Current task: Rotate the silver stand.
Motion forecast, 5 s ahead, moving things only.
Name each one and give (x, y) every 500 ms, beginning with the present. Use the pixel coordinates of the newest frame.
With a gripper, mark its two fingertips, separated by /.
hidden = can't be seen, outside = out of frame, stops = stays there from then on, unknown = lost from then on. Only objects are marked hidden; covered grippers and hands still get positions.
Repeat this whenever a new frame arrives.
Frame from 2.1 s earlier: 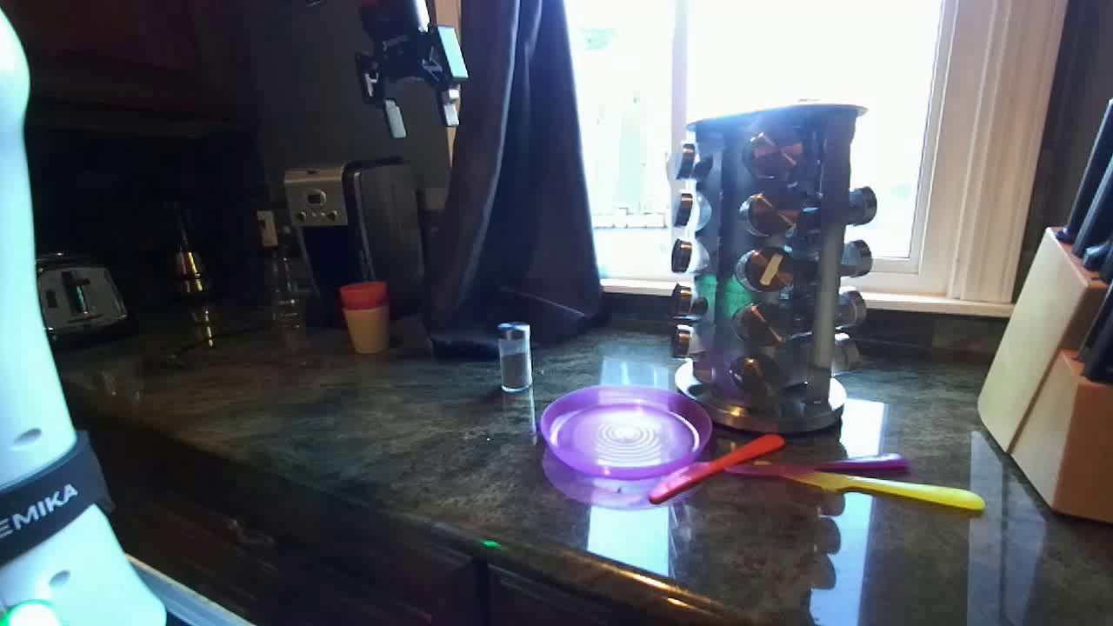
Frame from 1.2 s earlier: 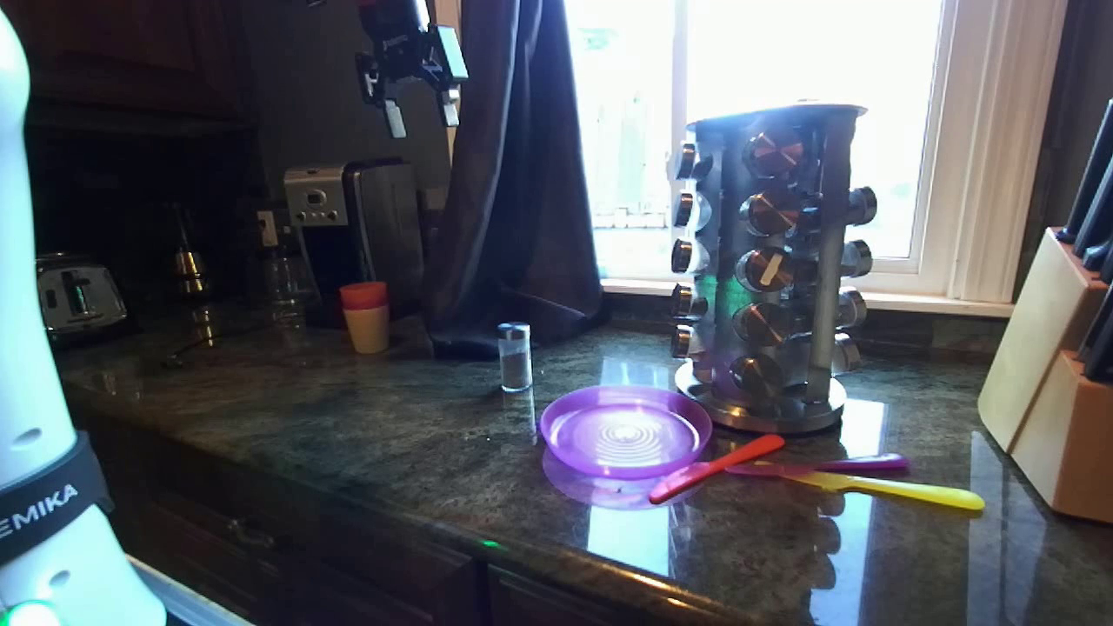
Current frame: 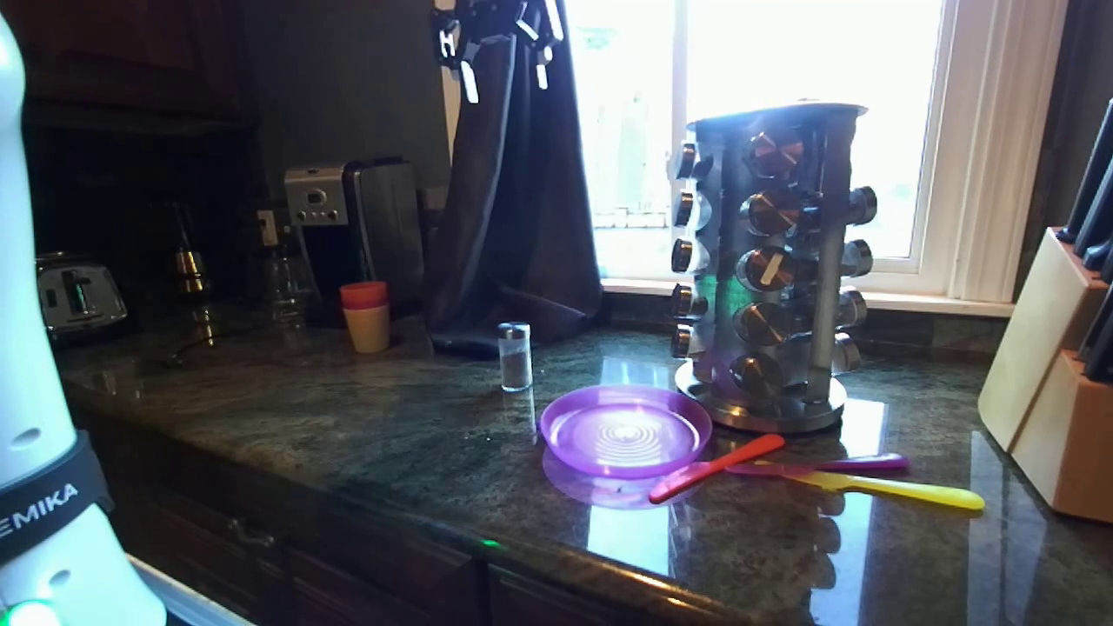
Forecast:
gripper: (537, 90)/(474, 103) (647, 66)/(580, 92) (679, 69)/(612, 92) (684, 63)/(617, 85) (723, 56)/(656, 69) (778, 66)/(714, 79) (784, 97)/(738, 100) (776, 99)/(764, 100) stops

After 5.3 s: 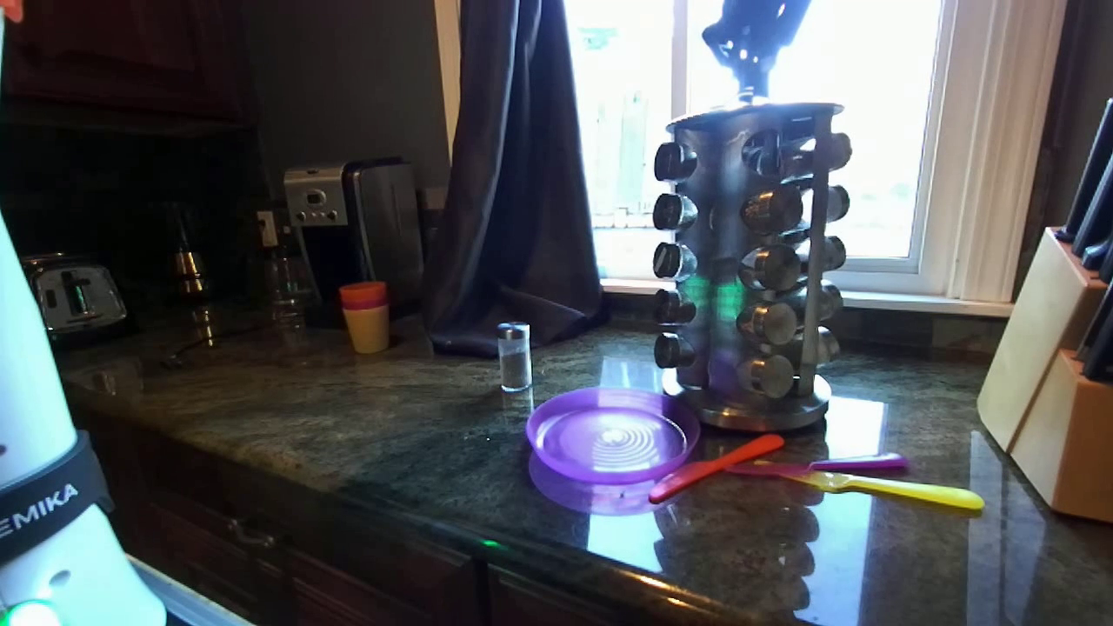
gripper: (762, 97)/(750, 102) (769, 96)/(759, 101) (773, 96)/(763, 100) (765, 97)/(761, 101) (761, 96)/(763, 100) (758, 95)/(764, 99) (747, 88)/(770, 106) (771, 41)/(771, 75) outside/(791, 28) outside/(744, 36) (781, 15)/(703, 49)

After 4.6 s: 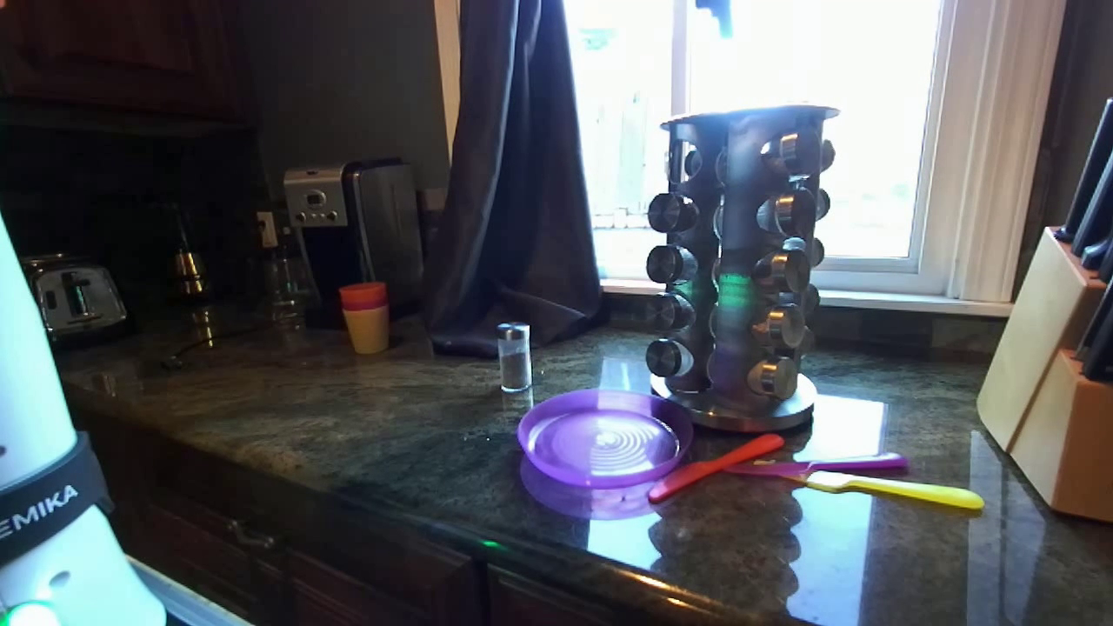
gripper: outside/(732, 37) (779, 20)/(699, 52) (768, 36)/(683, 54) (776, 37)/(694, 42) (780, 40)/(702, 42) (778, 42)/(702, 41) (773, 51)/(714, 40) (768, 83)/(724, 68) (762, 99)/(740, 91) (753, 99)/(745, 96) (740, 95)/(729, 91)

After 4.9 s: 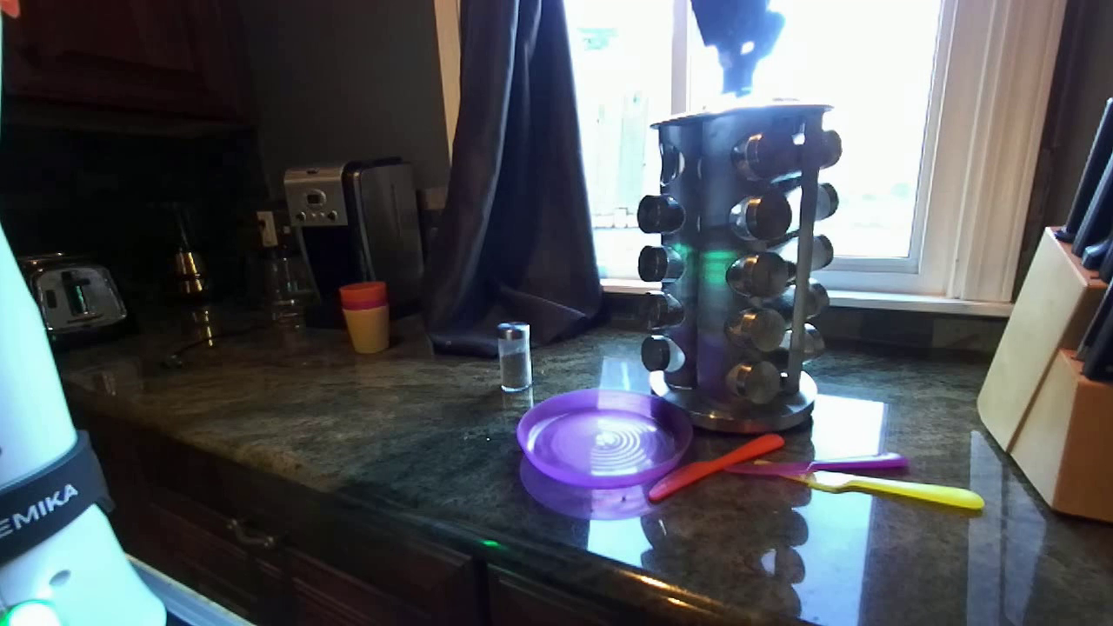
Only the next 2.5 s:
gripper: (744, 96)/(734, 92) (735, 96)/(722, 92) (745, 99)/(731, 96) (750, 100)/(734, 97) (767, 84)/(711, 74) (795, 4)/(711, 9)

